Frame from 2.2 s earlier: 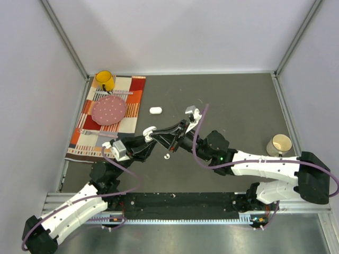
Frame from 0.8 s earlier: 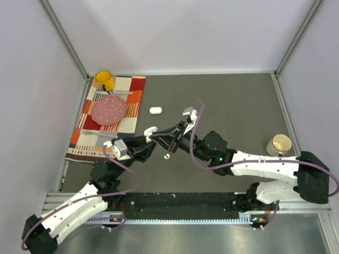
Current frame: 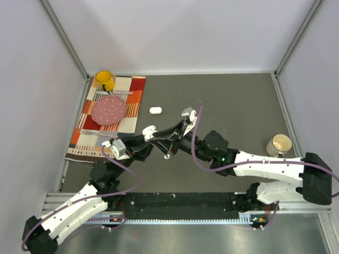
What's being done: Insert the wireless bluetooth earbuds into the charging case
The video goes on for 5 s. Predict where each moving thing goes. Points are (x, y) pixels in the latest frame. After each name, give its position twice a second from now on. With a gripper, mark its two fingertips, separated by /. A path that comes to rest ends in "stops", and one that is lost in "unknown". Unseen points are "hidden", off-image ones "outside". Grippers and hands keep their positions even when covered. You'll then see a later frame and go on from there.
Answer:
small white square charging case: (149, 132) (149, 133) (158, 138) (166, 140) (176, 135) (189, 128) (197, 137) (197, 140) (197, 143) stops
robot's left gripper: (155, 133)/(158, 136) (153, 133)/(157, 137) (163, 138)/(166, 143) (171, 141)/(173, 146) (174, 132)/(177, 136) (190, 133)/(193, 134) (200, 141)/(202, 140) (198, 143)/(201, 142) (197, 146)/(201, 144) (187, 147)/(194, 146) (172, 131)/(180, 132)
robot's right gripper: (150, 138)/(153, 133) (160, 127)/(171, 118) (164, 121)/(179, 117) (162, 131)/(175, 126) (179, 126)/(196, 121) (206, 128)/(222, 134) (231, 123)/(245, 132) (225, 125)/(240, 134) (225, 125)/(240, 134) (223, 125)/(239, 134) (213, 122)/(231, 127)

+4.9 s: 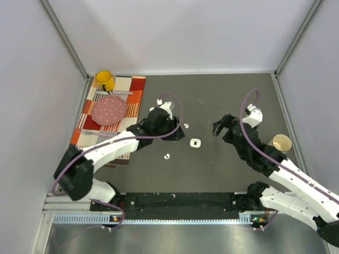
white oval charging case: (156, 111) (156, 111) (156, 111) (156, 111) (156, 111) (156, 111) (156, 111) (156, 111) (157, 107) (166, 125) (170, 130)
robot's left gripper: (176, 135)/(184, 135) (145, 129)/(155, 128) (154, 110)/(164, 108) (149, 105)/(162, 104) (146, 103)/(156, 111) (151, 104)/(157, 114) (153, 107)/(157, 116) (152, 110)/(154, 114) (153, 107)/(156, 113) (164, 123)/(166, 131) (168, 130)/(170, 138)
robot's right gripper: (215, 123)/(233, 129) (207, 119)/(224, 124) (207, 125)/(222, 130) (207, 126)/(223, 131) (207, 126)/(223, 130) (206, 127)/(223, 131) (206, 128)/(222, 132) (206, 127)/(223, 131) (207, 126)/(221, 132) (192, 124)/(203, 125) (179, 131)/(189, 128)

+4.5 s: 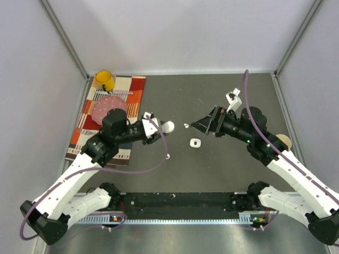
white oval charging case: (167, 127) (170, 131) (173, 134) (175, 133) (178, 133) (181, 132) stops
robot's left gripper: (165, 124)/(167, 133) (168, 130)/(171, 139) (172, 133)/(175, 142) (173, 132)/(176, 141) (170, 130)/(176, 143) (155, 122)/(170, 139) (164, 121)/(171, 136) (169, 125)/(170, 136) (175, 130)/(175, 140) (181, 134)/(181, 140) (183, 132)/(183, 138)
robot's right gripper: (191, 124)/(202, 125) (178, 132)/(189, 128) (177, 134)/(184, 132) (176, 138)/(180, 137) (179, 135)/(181, 134) (185, 130)/(187, 129) (186, 132)/(187, 130) stops

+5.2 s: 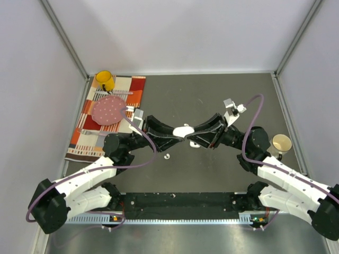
white oval charging case: (183, 132) (184, 132) (184, 132) (178, 132) (175, 133) (174, 132) (173, 132) (173, 130) (173, 129) stops
robot's left gripper: (184, 132)/(183, 138) (184, 132)/(184, 138) (184, 132)/(184, 137) (177, 131)/(178, 136) (173, 132)/(175, 137) (172, 131)/(175, 137) (172, 131)/(174, 136) (172, 129)/(174, 134) (173, 128)/(175, 133) (174, 125)/(176, 130) (175, 123)/(178, 129)
robot's right gripper: (185, 134)/(185, 131) (186, 134)/(186, 131) (187, 134)/(187, 131) (185, 129)/(188, 121) (178, 124)/(182, 126) (174, 128)/(176, 131) (174, 128)/(175, 131) (174, 127)/(174, 129) (174, 125)/(174, 128) (175, 123)/(175, 125) (176, 121)/(175, 124)

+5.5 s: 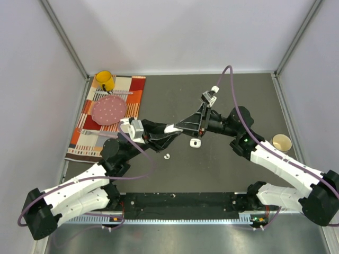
white oval charging case: (173, 129) (174, 129) (176, 128) (175, 131) (173, 134) (167, 137) (169, 140) (169, 139) (167, 142) (162, 143) (160, 142)
robot's left gripper: (178, 125)/(181, 131) (177, 124)/(180, 131) (177, 123)/(180, 130) (179, 124)/(181, 129) (176, 131)/(178, 136) (169, 134)/(171, 140) (172, 137)/(174, 143) (172, 137)/(173, 144) (169, 142)/(171, 148) (164, 142)/(166, 149) (163, 141)/(165, 147)
robot's right gripper: (174, 126)/(174, 128) (176, 125)/(175, 128) (178, 124)/(176, 126) (178, 123)/(176, 125) (183, 124)/(184, 123) (179, 138)/(183, 128) (175, 139)/(180, 129) (175, 134)/(180, 126) (172, 128)/(178, 121) (189, 111)/(199, 110) (189, 128)/(196, 129)

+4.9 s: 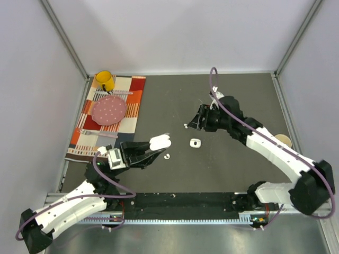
white oval charging case: (160, 142) (159, 142) (159, 142) (159, 141) (159, 141) (159, 141) (160, 141) (160, 141) (162, 140) (167, 141) (171, 142)
white earbud: (186, 126) (186, 126) (186, 126) (186, 126) (186, 126) (185, 126) (185, 126) (186, 123) (192, 109) (189, 128) (183, 144)
robot's left gripper: (163, 141)/(165, 147) (161, 141)/(164, 147) (162, 141)/(164, 147) (162, 141)/(164, 146) (162, 141)/(164, 146) (162, 141)/(164, 146) (162, 141)/(164, 146) (162, 141)/(165, 146) (164, 140)/(167, 145) (169, 141)/(171, 147) (172, 143)/(174, 149)
robot's right gripper: (189, 125)/(197, 125) (191, 127)/(196, 129) (189, 121)/(193, 123) (188, 124)/(192, 125) (188, 124)/(190, 125) (186, 125)/(188, 126) (185, 125)/(185, 125) (187, 123)/(187, 123) (197, 104)/(197, 104) (191, 124)/(191, 124) (182, 142)/(182, 142)

